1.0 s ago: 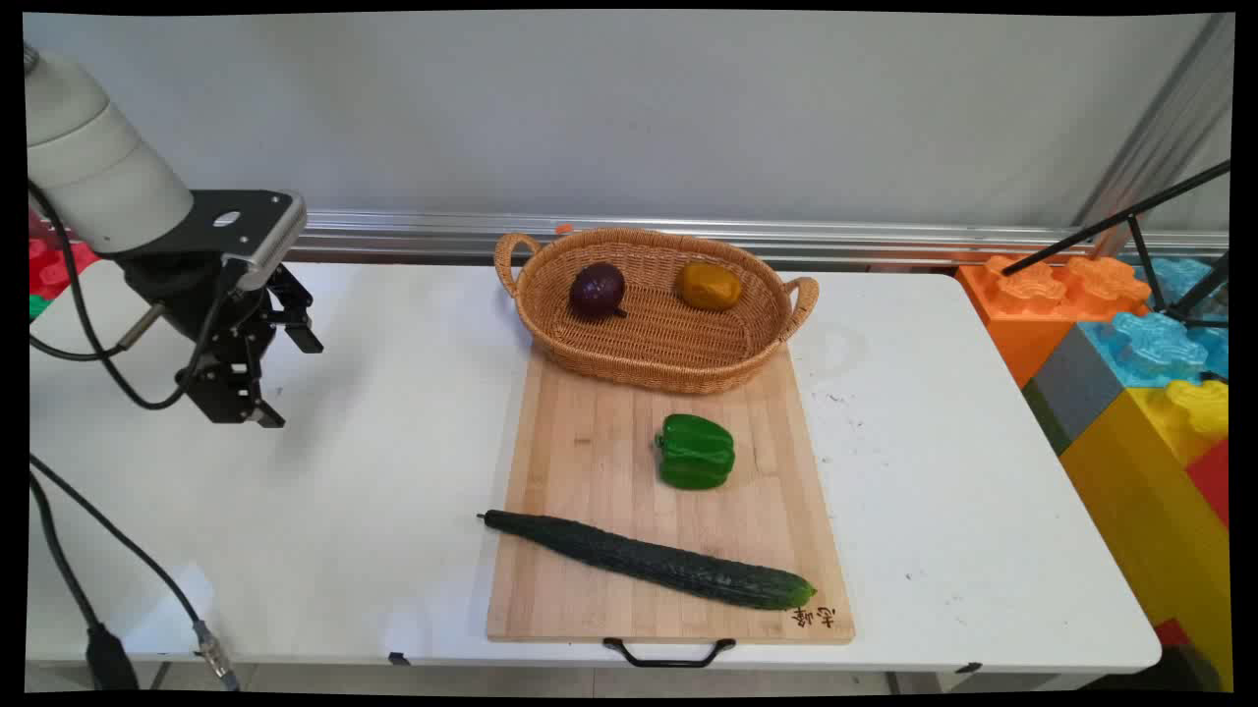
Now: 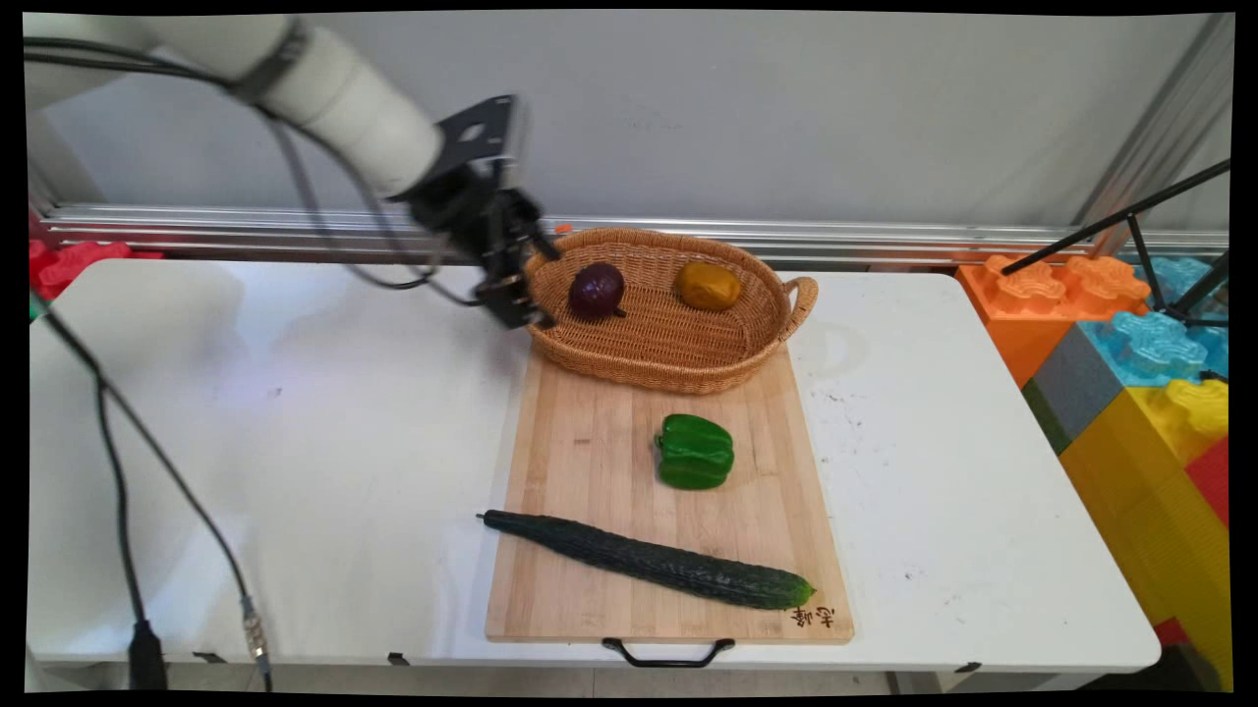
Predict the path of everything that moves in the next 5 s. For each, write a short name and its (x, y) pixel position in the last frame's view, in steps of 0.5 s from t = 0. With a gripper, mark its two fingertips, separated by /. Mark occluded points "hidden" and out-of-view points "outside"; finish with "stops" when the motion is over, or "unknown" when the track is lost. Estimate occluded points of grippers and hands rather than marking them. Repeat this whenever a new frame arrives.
yellow-orange fruit: (708, 287) (708, 287) (708, 287) (708, 287) (710, 288) (705, 277) (695, 258) (639, 297) (566, 355) (568, 408) (582, 430)
black robot gripper: (556, 255)/(548, 324) (662, 225)/(655, 293) (692, 240)/(684, 298) (701, 256)/(691, 310) (706, 266)/(698, 314) (702, 258)/(693, 304) (692, 239)/(683, 287) (640, 275)/(624, 325) (571, 330)/(547, 383) (577, 383)/(553, 436) (592, 405)/(568, 458)

